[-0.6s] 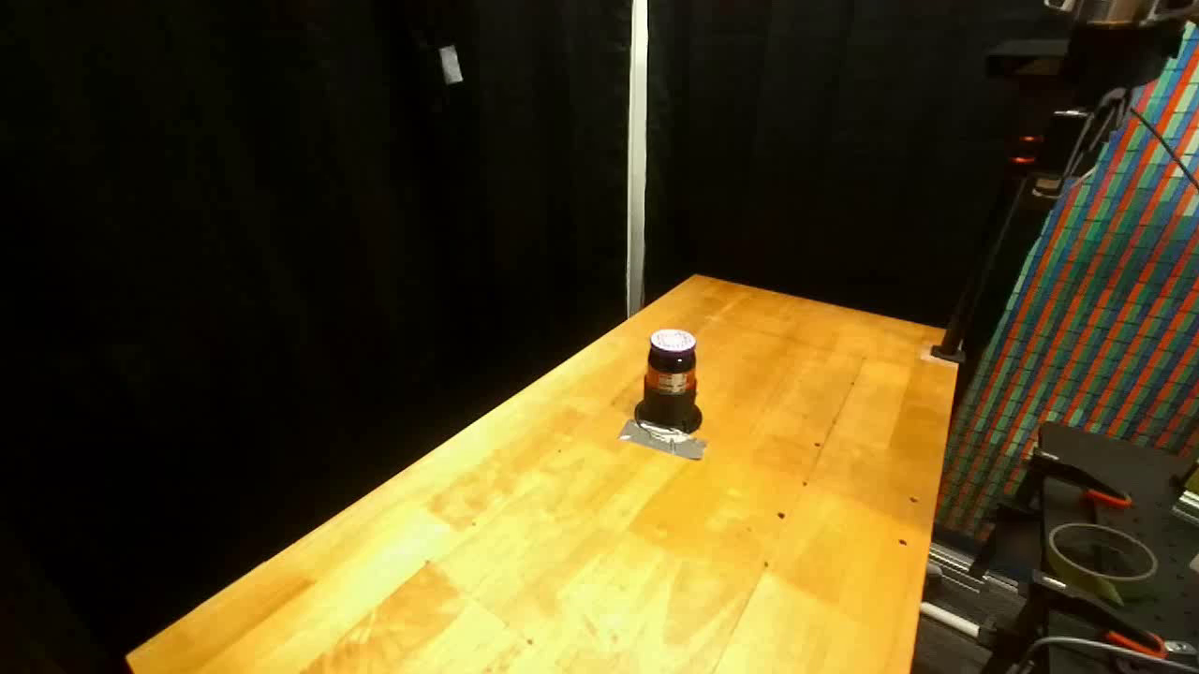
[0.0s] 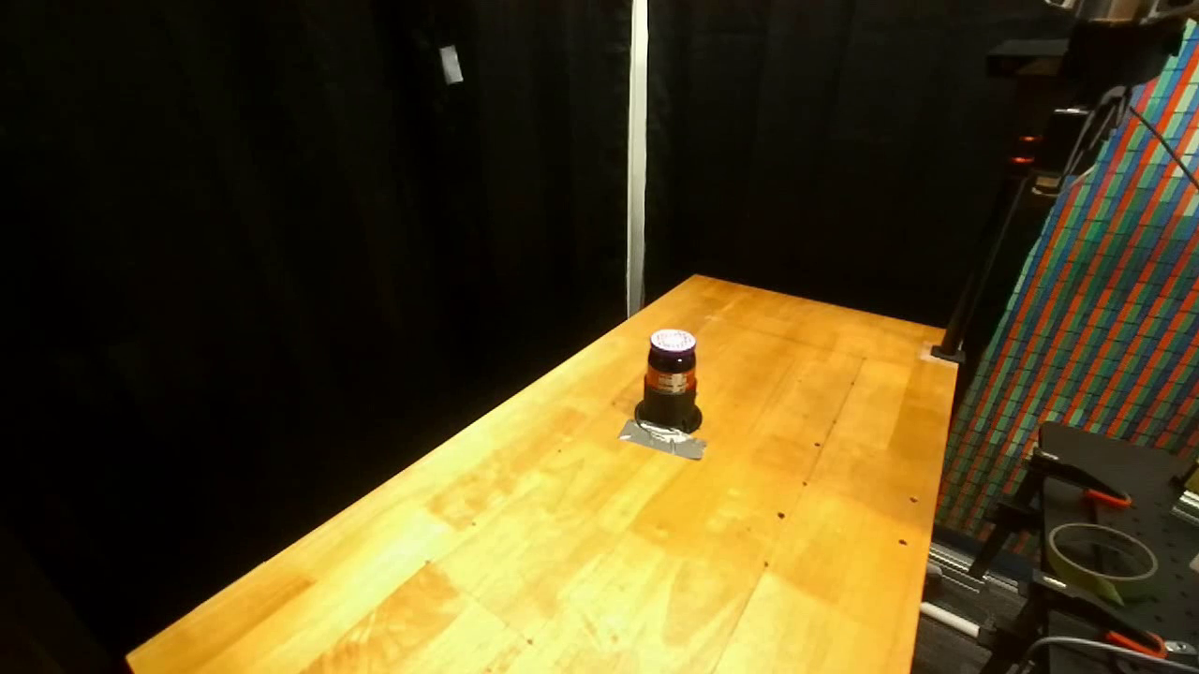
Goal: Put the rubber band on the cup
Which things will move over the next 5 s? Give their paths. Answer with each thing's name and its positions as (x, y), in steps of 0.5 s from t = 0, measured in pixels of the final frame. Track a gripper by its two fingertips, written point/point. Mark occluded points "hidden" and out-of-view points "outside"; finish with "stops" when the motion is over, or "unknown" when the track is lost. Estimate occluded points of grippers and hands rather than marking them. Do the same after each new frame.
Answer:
rubber band: hidden hidden hidden (684, 279) (652, 314) (662, 335) (673, 339) (684, 347) (688, 356) stops
gripper: (1075, 171)/(1041, 202) (960, 169)/(938, 204) (795, 213)/(767, 241) (693, 275)/(660, 298) (669, 309)/(634, 330) (683, 331)/(648, 352) (693, 339)/(659, 360) (709, 343)/(676, 365) (718, 357)/(685, 380) (724, 358)/(694, 378) (733, 364)/(723, 372)

